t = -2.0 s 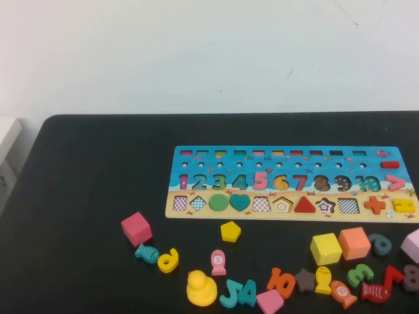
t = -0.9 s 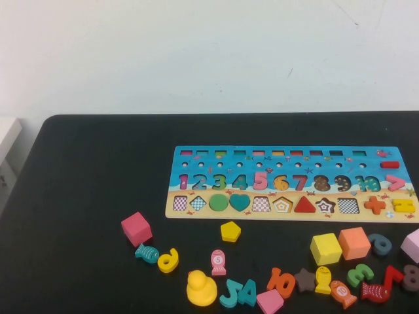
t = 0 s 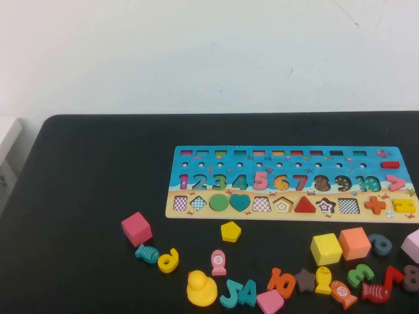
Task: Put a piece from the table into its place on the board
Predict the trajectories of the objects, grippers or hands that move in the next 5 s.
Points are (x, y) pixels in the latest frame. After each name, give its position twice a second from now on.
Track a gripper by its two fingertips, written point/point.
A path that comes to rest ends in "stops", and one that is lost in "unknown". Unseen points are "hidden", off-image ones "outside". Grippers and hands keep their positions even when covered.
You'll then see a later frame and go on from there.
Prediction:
yellow pentagon piece: (230, 232) (230, 232) (230, 232) (230, 232) (230, 232) (230, 232) (230, 232) (233, 230) (238, 226) (276, 194) (285, 200)
robot's left gripper: outside outside outside (74, 185)/(74, 185) (198, 188)/(198, 188) (210, 218)/(233, 223) (223, 223)/(246, 231) (223, 228)/(242, 235) (228, 222)/(245, 228) (266, 193)/(283, 196) (277, 198)/(293, 201)

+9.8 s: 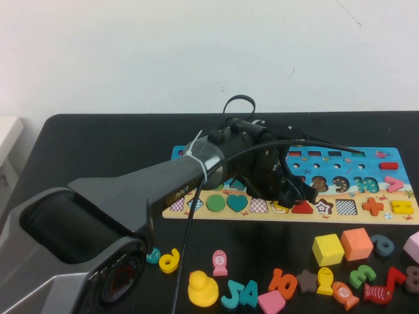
robot's left gripper: (274, 196)/(290, 201) (271, 198)/(287, 202) (272, 199)/(288, 203) (271, 201)/(288, 204) (272, 203)/(289, 205) (276, 201)/(292, 204) (276, 202)/(292, 205) (274, 200)/(290, 203) (272, 200)/(288, 204) (271, 201)/(288, 204) (263, 203)/(288, 209)

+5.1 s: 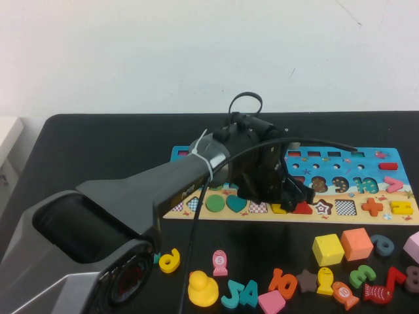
robot's left gripper: (263, 200)/(288, 207) (279, 183)/(287, 185) (280, 193)/(280, 193) (268, 122)/(268, 122) outside outside outside outside outside outside outside

